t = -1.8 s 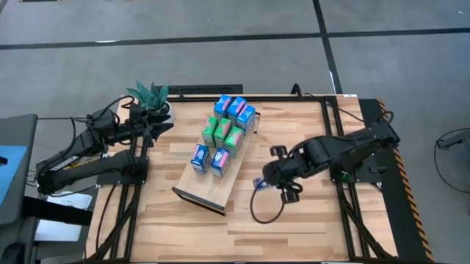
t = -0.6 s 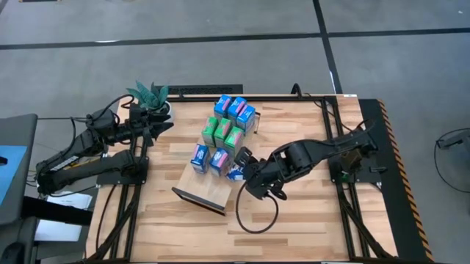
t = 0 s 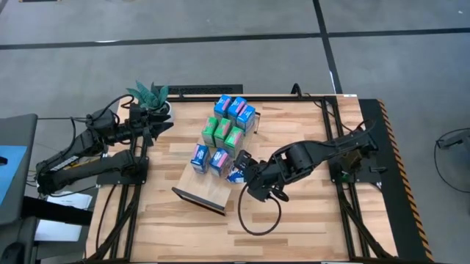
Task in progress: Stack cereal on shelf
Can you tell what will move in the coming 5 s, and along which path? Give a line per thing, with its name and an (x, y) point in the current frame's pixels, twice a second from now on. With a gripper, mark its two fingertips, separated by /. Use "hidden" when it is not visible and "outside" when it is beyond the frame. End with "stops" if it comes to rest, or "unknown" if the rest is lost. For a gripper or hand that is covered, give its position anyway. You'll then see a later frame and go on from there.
blue cereal box: (237, 175) (235, 173) (235, 175) (235, 175) (235, 176) (233, 177) (232, 178) (230, 178) (229, 177) (228, 176) (228, 167)
right gripper: (235, 169)/(242, 182) (233, 166)/(240, 180) (234, 167)/(240, 181) (234, 168)/(240, 182) (234, 168)/(240, 182) (233, 169)/(238, 183) (232, 169)/(237, 183) (230, 169)/(235, 183) (229, 168)/(234, 182) (228, 167)/(232, 182) (228, 160)/(232, 175)

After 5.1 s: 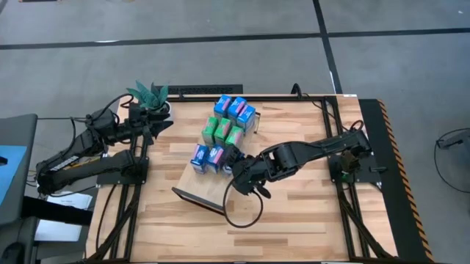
left gripper: (173, 122)/(170, 115) (173, 122)/(170, 115) (173, 122)/(170, 115) (173, 122)/(170, 115) (173, 121)/(170, 114) (173, 121)/(170, 114) (166, 123)/(163, 114) (159, 124)/(156, 114) (151, 126)/(149, 114) (161, 135)/(159, 125) (171, 139)/(167, 131)
right gripper: (228, 159)/(232, 174) (227, 160)/(230, 175) (225, 161)/(228, 175) (225, 160)/(226, 177) (229, 158)/(225, 178) (232, 157)/(224, 180) (258, 139)/(251, 161) (283, 121)/(278, 142) (308, 103)/(305, 122) (322, 111)/(321, 127) (317, 121)/(316, 133)

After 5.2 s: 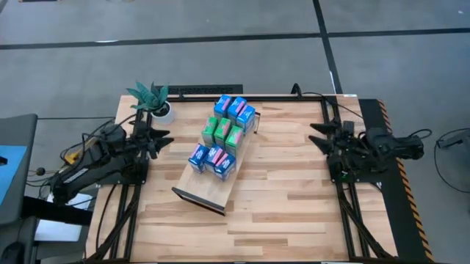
left gripper: (174, 139)/(170, 132) (179, 145)/(175, 138) (184, 153)/(181, 144) (184, 159)/(183, 149) (182, 166)/(183, 153) (181, 172)/(184, 157) (181, 173)/(184, 159) stops
right gripper: (310, 125)/(308, 136) (303, 131)/(302, 142) (301, 132)/(300, 144) (299, 135)/(298, 146) (297, 139)/(295, 150) stops

